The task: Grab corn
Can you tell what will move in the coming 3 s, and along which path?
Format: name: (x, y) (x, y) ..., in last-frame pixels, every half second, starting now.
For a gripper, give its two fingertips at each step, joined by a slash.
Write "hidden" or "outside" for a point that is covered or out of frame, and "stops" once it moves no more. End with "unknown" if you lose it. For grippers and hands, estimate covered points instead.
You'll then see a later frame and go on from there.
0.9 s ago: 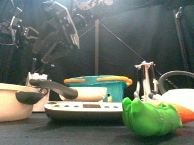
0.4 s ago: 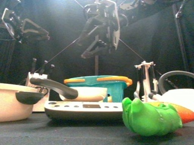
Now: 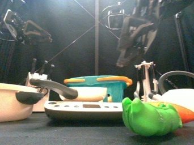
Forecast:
left gripper: (51, 39)/(51, 41) (51, 39)/(50, 41) (50, 41)/(50, 43) (55, 47)/(53, 49) (62, 53)/(59, 55) (66, 57)/(64, 59) (68, 59)/(65, 61)
right gripper: (120, 50)/(119, 65) (154, 43)/(152, 64) (143, 59)/(146, 67) (153, 85)/(155, 86) (161, 102)/(163, 101) (164, 109)/(168, 108) (166, 111)/(170, 110)

